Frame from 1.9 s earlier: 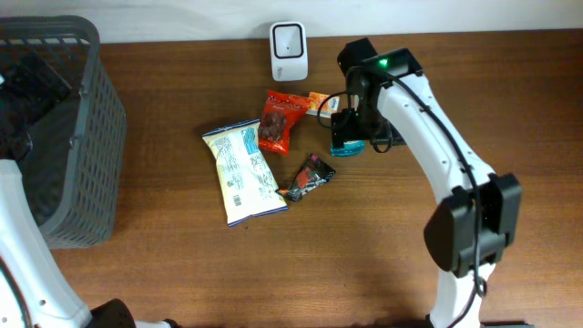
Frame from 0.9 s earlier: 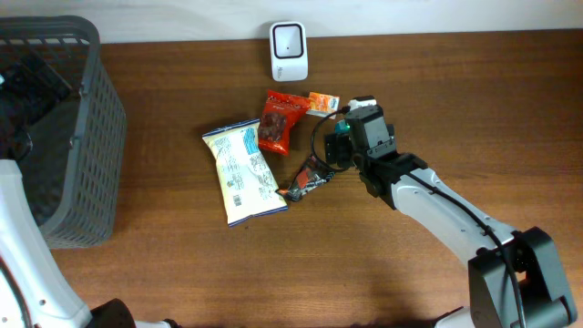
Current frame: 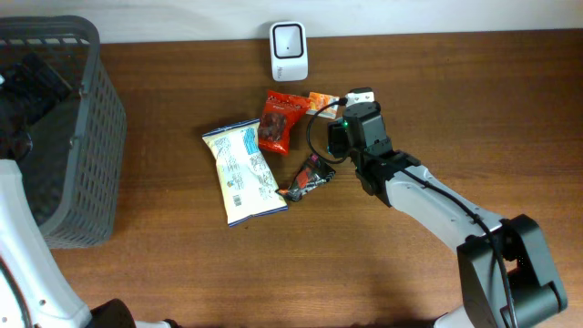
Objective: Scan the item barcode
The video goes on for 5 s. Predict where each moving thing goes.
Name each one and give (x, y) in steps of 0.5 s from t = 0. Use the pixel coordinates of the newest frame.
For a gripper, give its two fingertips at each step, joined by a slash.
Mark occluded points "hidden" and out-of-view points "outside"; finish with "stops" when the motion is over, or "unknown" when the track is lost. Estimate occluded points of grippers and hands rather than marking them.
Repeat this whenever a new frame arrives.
teal mouthwash bottle: hidden (337, 129) (270, 66) (296, 34) (312, 21) (399, 74) (486, 126) (556, 169) stops
robot's right gripper: (334, 124)/(362, 121) (328, 110)/(355, 108) (275, 40)/(295, 51) (314, 25)/(313, 48) (337, 6)/(340, 30) (566, 51)/outside outside (570, 90)/outside (403, 102)/(405, 103) (320, 112)/(343, 104) (264, 131)/(302, 124)

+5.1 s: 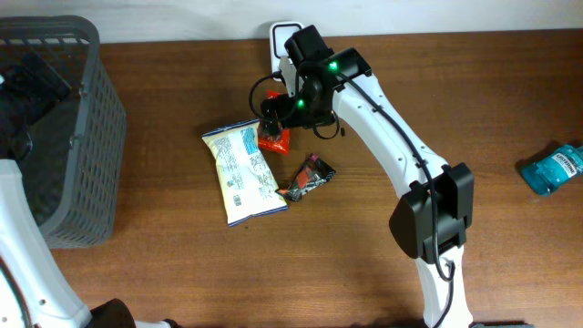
red snack bag: (281, 120) (281, 120) (281, 120) (281, 120) (281, 120) (281, 120) (281, 120) (281, 120) (281, 120) (300, 144) (304, 146)
robot's right gripper: (264, 131)/(302, 123) (250, 136)/(287, 130) (252, 134)/(289, 127) (253, 133)/(291, 129) (251, 130)/(289, 125) (292, 102)/(330, 107) (267, 123)/(306, 124) (265, 117)/(304, 117) (265, 110)/(281, 112) (301, 145)/(301, 145) (348, 130)/(372, 130)

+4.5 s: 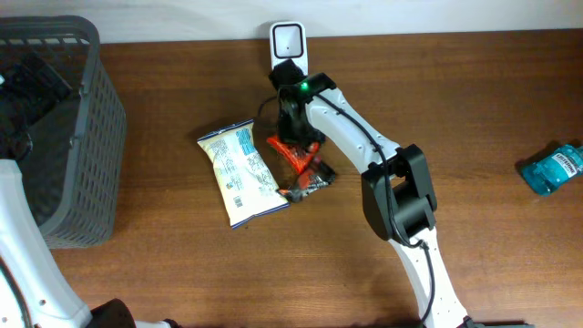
red snack bag: (300, 144) (304, 146) (309, 148) (313, 149) stops
small black and red packet: (309, 180) (312, 183) (316, 186) stops
robot's left gripper: (5, 118)/(53, 79) (5, 118)/(53, 79) (5, 118)/(53, 79) (7, 118)/(55, 78) (99, 98)/(137, 73) (226, 87)/(276, 94) (298, 118)/(346, 130) (320, 129)/(367, 141) (336, 133)/(379, 146) (339, 142)/(378, 152) (339, 142)/(376, 152)
robot's right gripper: (301, 145)/(301, 145) (348, 130)/(372, 130) (358, 137)/(404, 138) (386, 123)/(439, 124) (456, 125)/(506, 141) (453, 116)/(502, 133) (447, 110)/(494, 128) stops

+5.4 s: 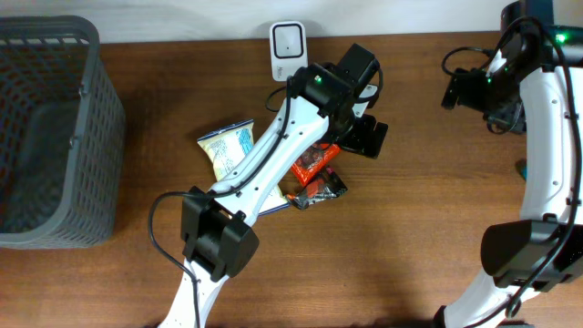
red snack bag: (313, 149) (313, 149) (309, 147) (290, 136) (282, 131) (282, 131) (282, 131) (282, 132) (280, 132) (292, 131) (316, 130)
small orange box: hidden (323, 105) (323, 105) hidden (323, 105) (323, 105) (323, 105) (323, 105) (323, 105) (331, 103) (345, 100)
robot's left gripper: (336, 141)/(377, 152) (308, 130)/(308, 130) (293, 150)/(293, 150) (263, 102)/(266, 102) (203, 117)/(244, 110) stops
robot's right gripper: (447, 106)/(494, 123) (423, 116)/(428, 118) (358, 114)/(362, 116) (339, 108)/(353, 110) (308, 111)/(335, 115) (313, 126)/(348, 133) (305, 113)/(330, 112) (296, 127)/(320, 122) (294, 128)/(317, 122) (340, 124)/(340, 124) (341, 134)/(367, 137)

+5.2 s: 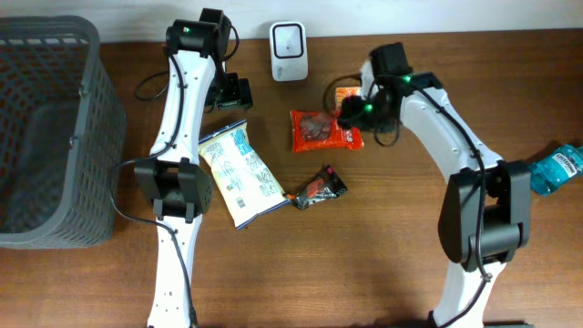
red snack bag: (325, 129) (325, 129) (325, 129) (317, 130) (309, 132) (309, 132) (309, 134) (308, 141) (308, 146) stops
small black and red packet: (319, 189) (319, 189) (319, 189) (319, 189) (319, 189) (319, 189) (319, 189) (318, 190) (312, 196) stops
robot's left gripper: (203, 118)/(244, 110) (204, 116)/(244, 108) (286, 110)/(294, 110) (296, 133)/(296, 133) (230, 108)/(265, 102) (195, 114)/(234, 102) stops
robot's right gripper: (338, 122)/(359, 123) (310, 138)/(314, 138) (352, 96)/(391, 106) (365, 100)/(397, 108) (331, 104)/(364, 103) (314, 110)/(348, 93) (293, 121)/(315, 90) (311, 166)/(331, 139) (303, 147)/(325, 123) (306, 153)/(321, 142) (307, 123)/(319, 117)

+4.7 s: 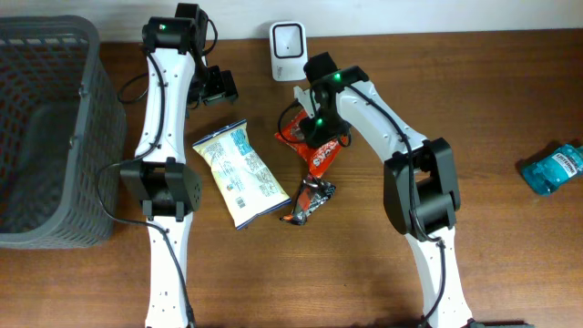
red snack bag: (311, 143) (311, 147) (317, 132) (323, 107) (310, 93) (298, 124) (309, 123) (321, 121) (318, 101) (292, 54) (279, 38)
robot's right gripper: (310, 146)/(323, 138) (302, 134)/(321, 121) (311, 141)/(313, 139) (326, 101)/(326, 101) (310, 95)/(310, 96) (299, 127)/(300, 127) (309, 136)/(310, 136) (337, 138)/(337, 138) (319, 84)/(319, 84) (296, 29)/(297, 28) (294, 32)/(294, 32)

